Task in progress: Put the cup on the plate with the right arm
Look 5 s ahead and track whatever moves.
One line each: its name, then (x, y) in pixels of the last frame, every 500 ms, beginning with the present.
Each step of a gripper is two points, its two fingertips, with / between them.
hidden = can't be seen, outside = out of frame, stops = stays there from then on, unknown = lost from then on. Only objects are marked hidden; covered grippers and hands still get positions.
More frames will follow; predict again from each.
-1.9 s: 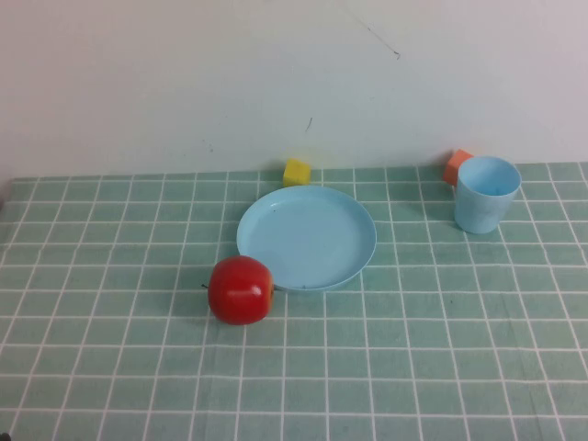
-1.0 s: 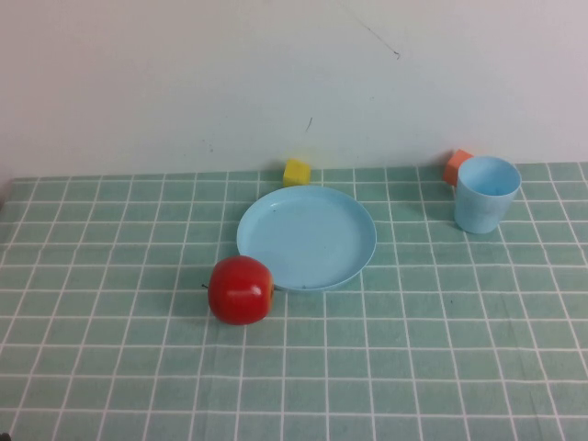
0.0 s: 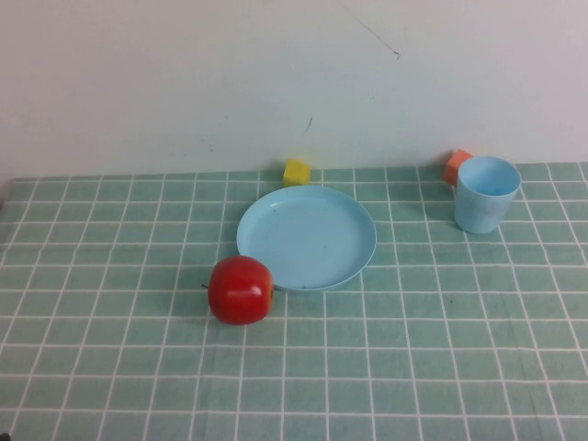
light blue cup: (487, 194) (487, 194) (487, 194) (487, 194) (487, 194) (487, 194) (487, 194) (487, 194) (465, 196) (358, 206) (300, 221)
robot's right gripper: outside outside outside outside outside outside (545, 130)/(556, 122) (504, 155)/(528, 144) (494, 184)/(511, 176) (391, 160)/(392, 159) (303, 207)/(304, 206)

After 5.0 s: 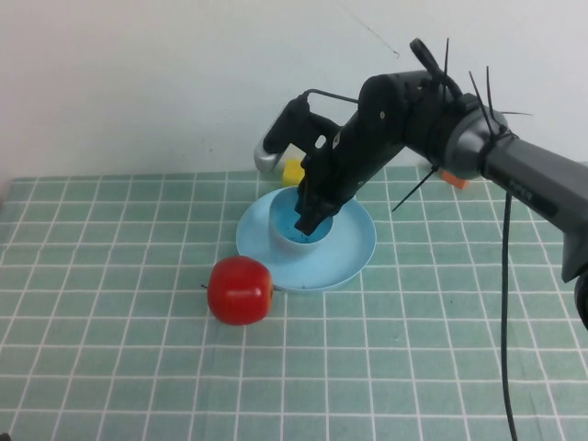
robot's right gripper: (303, 207)/(304, 206) (308, 214)/(317, 200) (324, 131)/(338, 108) outside outside outside outside outside outside stops

